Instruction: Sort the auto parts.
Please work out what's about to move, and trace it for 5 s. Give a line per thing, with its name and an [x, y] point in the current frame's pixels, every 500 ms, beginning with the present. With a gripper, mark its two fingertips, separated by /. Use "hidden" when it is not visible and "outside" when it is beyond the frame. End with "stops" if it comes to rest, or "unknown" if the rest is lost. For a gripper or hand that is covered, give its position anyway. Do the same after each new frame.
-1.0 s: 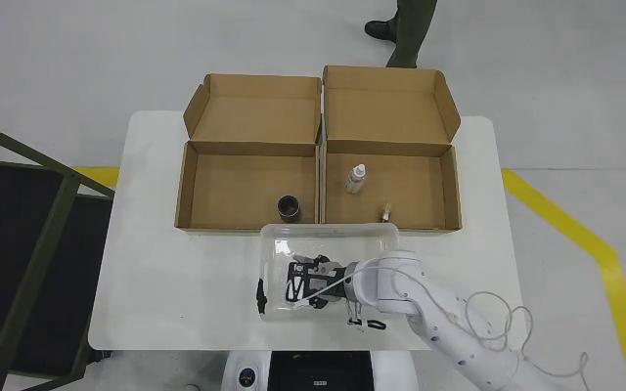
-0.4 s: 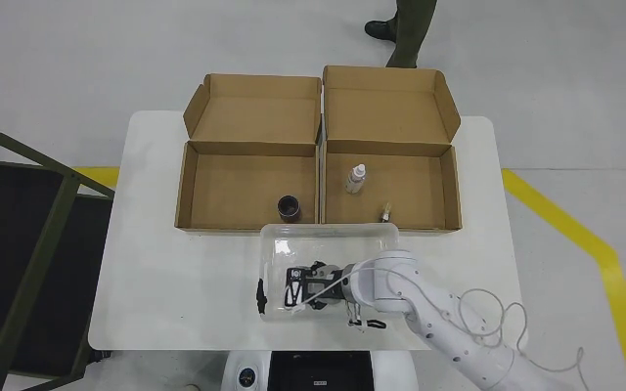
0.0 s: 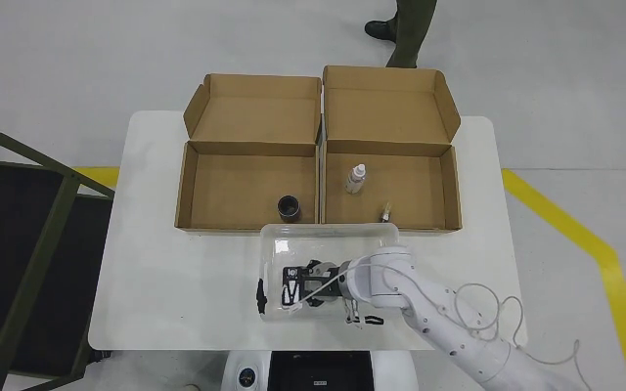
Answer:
silver metal bushing: hidden hidden [295, 242] [308, 222] [324, 195] [340, 183] [313, 178] [298, 172] [293, 173] [294, 180] hidden
robot's right gripper: [291, 293]/[292, 276] [284, 286]/[285, 267] [281, 257]/[287, 239] [292, 228]/[298, 213] [324, 194]/[329, 183] [339, 180]/[344, 171] [307, 177]/[315, 167] [285, 171]/[296, 160] [282, 172]/[293, 160] [285, 179]/[295, 168] [280, 188]/[297, 168]

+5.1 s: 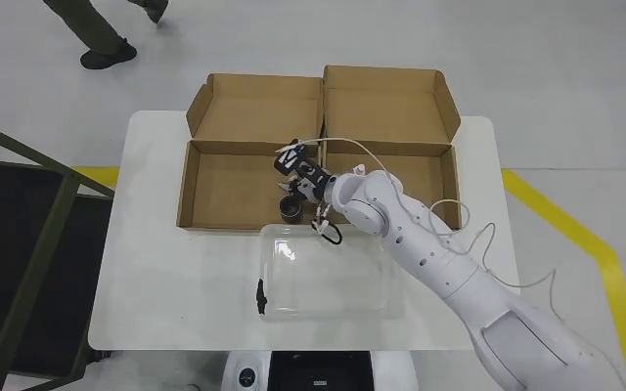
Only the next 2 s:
robot's right gripper: [278, 187]/[294, 168] [262, 182]/[281, 154] [298, 206]/[338, 145] [363, 207]/[414, 161] [414, 224]/[471, 194]

